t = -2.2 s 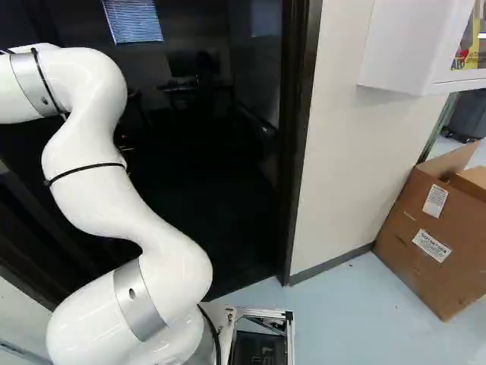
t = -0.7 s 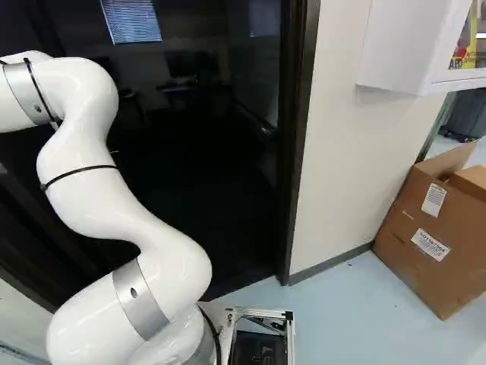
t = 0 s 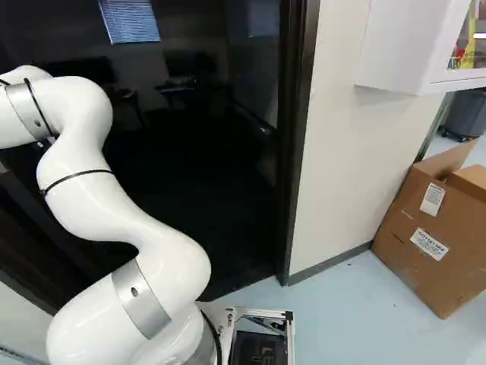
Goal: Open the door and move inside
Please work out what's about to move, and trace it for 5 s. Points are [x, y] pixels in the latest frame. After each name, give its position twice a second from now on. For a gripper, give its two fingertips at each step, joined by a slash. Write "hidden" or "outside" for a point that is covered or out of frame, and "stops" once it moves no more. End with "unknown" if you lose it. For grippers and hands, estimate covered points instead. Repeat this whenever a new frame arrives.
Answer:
dark door: [36, 170] [32, 172] [30, 173] stops
black robot gripper: [93, 138]/[102, 141] [96, 138]/[106, 141] [108, 138]/[118, 140] [120, 138]/[129, 140] [131, 137]/[141, 140] [142, 137]/[152, 139] [153, 137]/[163, 139] [163, 137]/[173, 139] [173, 137]/[183, 139] [182, 137]/[191, 139] [188, 137]/[198, 140]

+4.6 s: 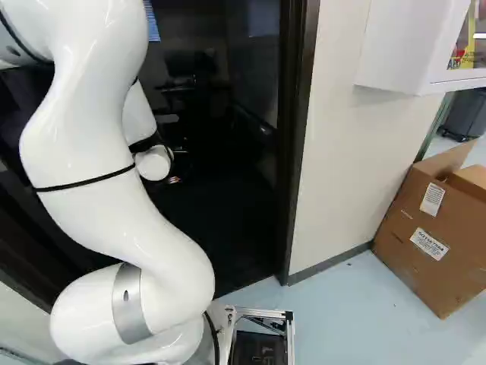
black robot gripper: [183, 137]/[193, 139] [189, 138]/[199, 140] [197, 139]/[207, 141] [205, 140]/[215, 142] [214, 141]/[224, 143] stops

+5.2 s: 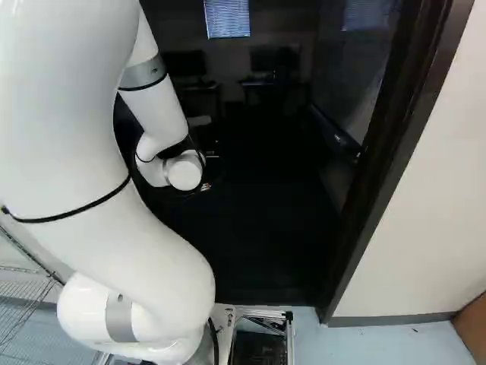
dark door: hidden hidden hidden hidden hidden [34, 217] [28, 238] [24, 259] [22, 275] [21, 283] [20, 289]

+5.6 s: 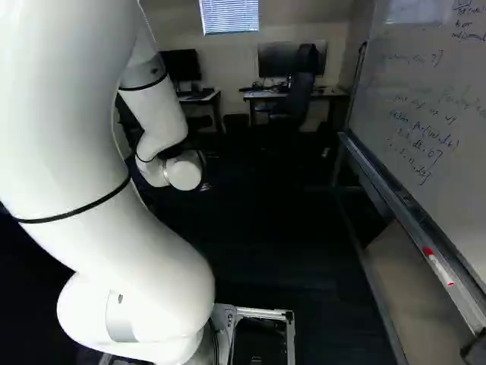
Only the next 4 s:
dark door: [19, 297] [19, 304] [19, 312] stops
black robot gripper: [215, 141]/[225, 143] [215, 141]/[225, 143] [215, 141]/[225, 143] [215, 141]/[225, 143] [218, 142]/[228, 145] [220, 144]/[230, 146] [228, 152]/[238, 155] [237, 163]/[248, 166] [242, 169]/[253, 172]

